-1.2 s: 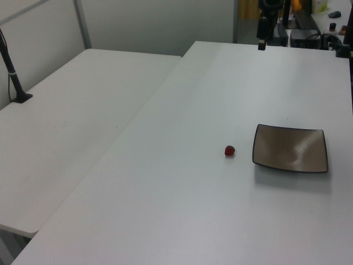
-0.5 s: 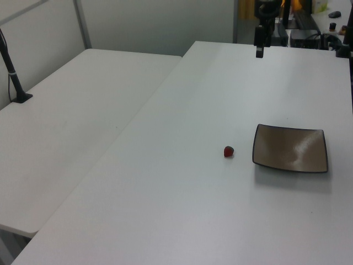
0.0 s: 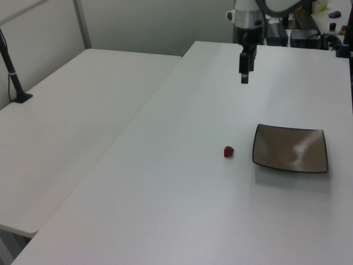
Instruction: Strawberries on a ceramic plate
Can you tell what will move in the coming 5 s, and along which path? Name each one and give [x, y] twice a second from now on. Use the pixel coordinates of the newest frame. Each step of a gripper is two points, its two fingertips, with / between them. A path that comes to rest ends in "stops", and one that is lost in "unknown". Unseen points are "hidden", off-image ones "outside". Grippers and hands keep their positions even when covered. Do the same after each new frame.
red strawberry: [229, 151] [229, 151] [229, 151] [229, 151] [229, 151] [229, 151] [228, 148] [224, 134] [232, 98] [263, 79] [294, 79]
gripper: [251, 71]/[246, 82] [243, 90]/[239, 102] [238, 114]/[236, 127] [234, 128]/[233, 142] [230, 139]/[227, 154] [230, 145]/[227, 156] [229, 149]/[227, 154] [221, 134]/[219, 139] [230, 99]/[228, 103] [263, 76]/[262, 80] [293, 80]/[292, 85]

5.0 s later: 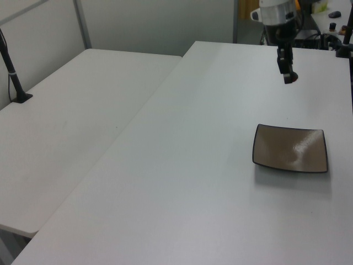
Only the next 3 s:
red strawberry: [292, 77] [302, 103] [293, 134] [287, 149] [286, 156] stops
gripper: [291, 78]/[290, 83] [300, 104]/[299, 109] [290, 135]/[289, 141] [286, 146]/[284, 152] [287, 130]/[283, 146] [271, 83]/[264, 96] [272, 49]/[268, 60]

